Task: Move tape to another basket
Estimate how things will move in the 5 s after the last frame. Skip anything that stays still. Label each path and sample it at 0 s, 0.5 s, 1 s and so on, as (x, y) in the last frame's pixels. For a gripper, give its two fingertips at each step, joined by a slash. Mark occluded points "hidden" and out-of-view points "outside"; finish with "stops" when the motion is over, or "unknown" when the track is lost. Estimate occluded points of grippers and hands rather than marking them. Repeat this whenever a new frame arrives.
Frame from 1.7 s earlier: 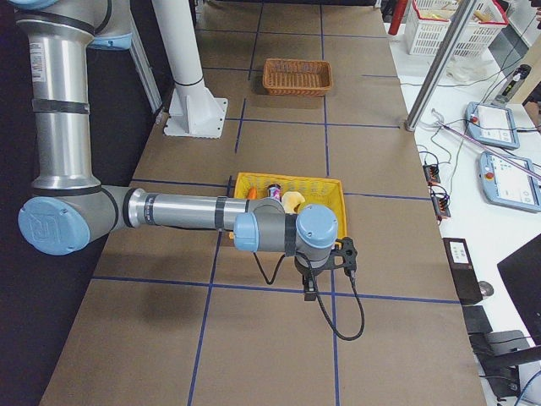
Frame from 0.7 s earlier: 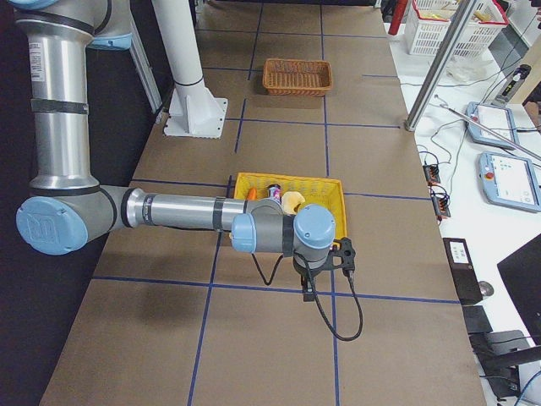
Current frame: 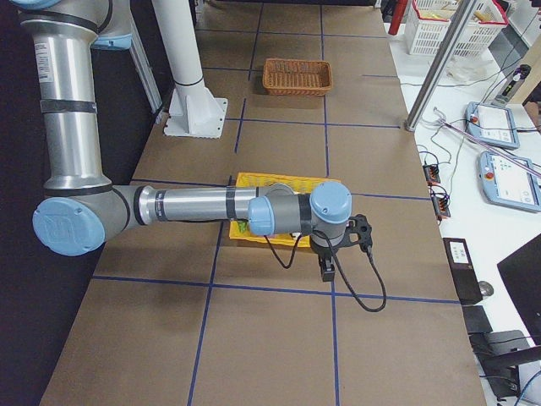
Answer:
yellow tape roll: hidden hidden hidden (312, 220) (312, 220) (315, 218) (320, 215) (326, 199) (335, 169) (330, 142) (321, 117)
robot's left gripper: outside outside outside outside outside outside outside outside outside (326, 7)/(326, 13) (319, 29)/(321, 31)
robot's right gripper: (319, 246)/(324, 276) (325, 206)/(331, 232) (323, 192)/(327, 216) (318, 202)/(321, 224) (313, 208)/(316, 230) (315, 215)/(317, 236) (316, 223)/(317, 230) (323, 209)/(324, 214) (329, 174)/(329, 179) (326, 143)/(325, 149) (317, 126)/(315, 131)

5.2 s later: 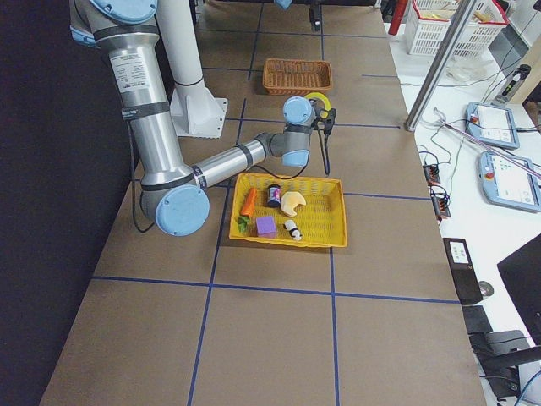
yellow tape roll: (317, 105) (297, 91) (278, 77) (269, 67) (264, 59) (261, 60) (259, 61) (259, 60) (263, 57) (270, 52) (281, 52)
robot's left gripper: (316, 33)/(319, 33) (305, 41)/(309, 34) (291, 45)/(297, 31) (273, 54)/(280, 36) (265, 56)/(272, 38) (263, 58)/(271, 39) (261, 60)/(269, 41) (261, 60)/(268, 42) (262, 54)/(264, 50) (269, 51)/(271, 47) (288, 51)/(290, 48)
robot's right gripper: (313, 118)/(311, 123) (299, 99)/(297, 104) (275, 85)/(274, 90) (266, 74)/(265, 79) (264, 69)/(263, 74) (259, 70)/(258, 75) (257, 71)/(256, 75) (257, 70)/(256, 75) (259, 64)/(256, 80) (261, 62)/(257, 83) (282, 69)/(279, 91)

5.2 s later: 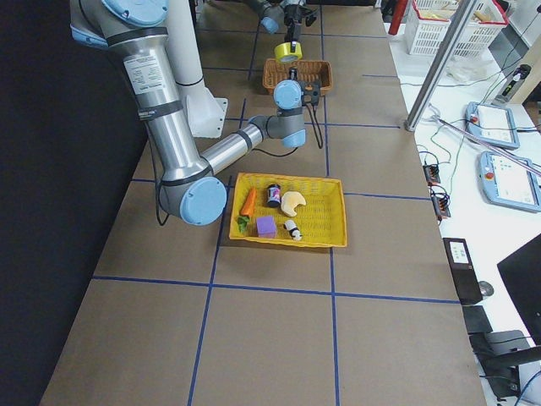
yellow tape roll: (288, 52) (292, 60) (295, 68) (296, 73) stops
robot's left gripper: (292, 56)/(293, 54) (296, 67)/(297, 67) (297, 75)/(297, 77) (295, 78)/(295, 80) (298, 67)/(297, 74) (307, 39)/(306, 48) (317, 12)/(314, 20) outside/(313, 4) outside outside outside
robot's right gripper: (295, 77)/(293, 100) (315, 100)/(316, 122) (324, 128)/(328, 149) (327, 151)/(334, 171) (328, 158)/(335, 178) (328, 173)/(338, 194) (315, 200)/(324, 225) (303, 246)/(310, 276) (301, 255)/(307, 286) (299, 255)/(300, 286) (301, 261)/(300, 292)

